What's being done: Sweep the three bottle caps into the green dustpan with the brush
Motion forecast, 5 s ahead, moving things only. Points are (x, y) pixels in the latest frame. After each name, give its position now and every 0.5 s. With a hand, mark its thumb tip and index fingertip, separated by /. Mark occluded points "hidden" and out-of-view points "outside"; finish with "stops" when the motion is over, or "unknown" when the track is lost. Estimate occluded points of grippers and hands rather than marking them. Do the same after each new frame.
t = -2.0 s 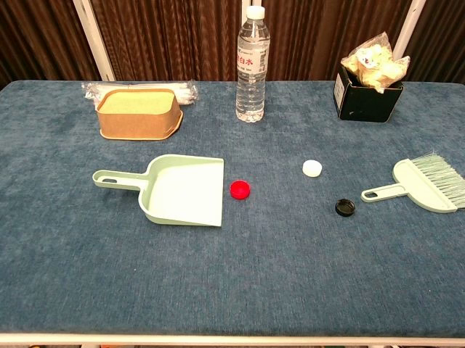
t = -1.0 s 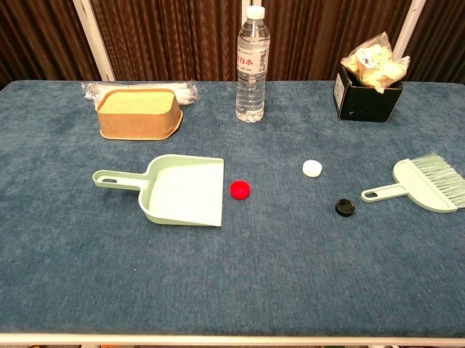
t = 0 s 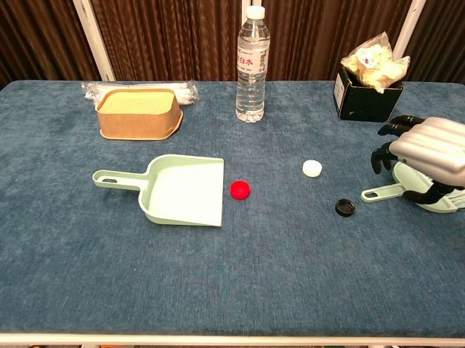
green hand brush: (426, 184) (426, 184) (426, 184) (427, 183) (428, 167) (425, 133) (427, 120) (430, 126) (428, 132) (421, 140) (393, 141)
left robot hand: outside outside outside outside outside (1, 168)/(31, 122) (58, 183)/(79, 146) (107, 192)/(118, 166) (116, 191)/(122, 171) (119, 191)/(121, 173) (116, 191)/(117, 174)
right robot hand: (405, 194)/(378, 172) (388, 202)/(363, 180) (384, 203)/(365, 187) (385, 199)/(371, 186) (388, 171)/(377, 158) (387, 113)/(381, 96) (392, 89)/(385, 71) (396, 95)/(388, 78) (396, 103)/(387, 85) (389, 111)/(381, 94) (362, 115)/(353, 99)

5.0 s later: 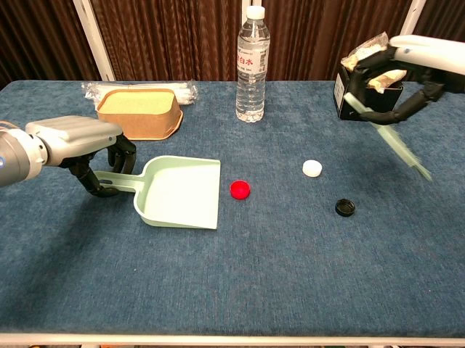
green dustpan: (171, 191) (175, 191) (177, 191) (178, 191) (184, 190) (190, 190) (198, 192) (203, 194) (198, 194) (201, 196) (203, 199)
green hand brush: (393, 141) (332, 151) (281, 173) (285, 171) (345, 181) (298, 182) (253, 176) (216, 173) (254, 170) (246, 191) (202, 175)
red bottle cap: (240, 190) (240, 190) (240, 190) (236, 191) (239, 191) (243, 190) (237, 189) (216, 189) (207, 191) (210, 194) (204, 196)
white bottle cap: (312, 168) (312, 168) (277, 182) (255, 194) (259, 194) (261, 195) (247, 202) (224, 214) (217, 217) (219, 220) (199, 214)
black bottle cap: (345, 207) (345, 207) (345, 207) (345, 207) (340, 208) (310, 213) (270, 220) (252, 227) (252, 227) (253, 228) (214, 225)
left robot hand: (116, 191)/(117, 174) (120, 189)/(121, 171) (122, 189)/(124, 172) (123, 187)/(125, 170) (130, 183)/(131, 165) (136, 182)/(137, 164) (145, 183)/(145, 166) (150, 186)/(151, 167) (143, 187)/(145, 169) (146, 191)/(147, 173) (148, 192)/(149, 173)
right robot hand: (362, 115)/(353, 99) (304, 129)/(295, 114) (251, 146)/(240, 130) (259, 138)/(248, 118) (320, 151)/(310, 132) (270, 155)/(261, 137) (224, 144)/(218, 126) (187, 135)/(185, 116) (230, 133)/(225, 112) (220, 157)/(216, 136) (179, 133)/(179, 114)

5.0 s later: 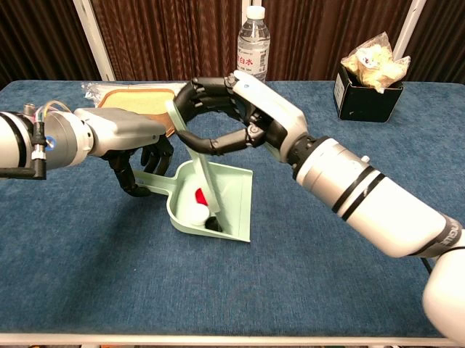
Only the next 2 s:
green hand brush: (202, 175) (255, 153) (343, 154) (369, 172) (365, 178)
left robot hand: (148, 192)/(149, 173) (144, 178)/(146, 162) (109, 143)/(113, 129) (64, 111)/(68, 94) outside
right robot hand: (179, 133)/(179, 114) (232, 116)/(231, 96) (315, 135)/(307, 117) (357, 161)/(337, 125) (379, 146)/(349, 80)

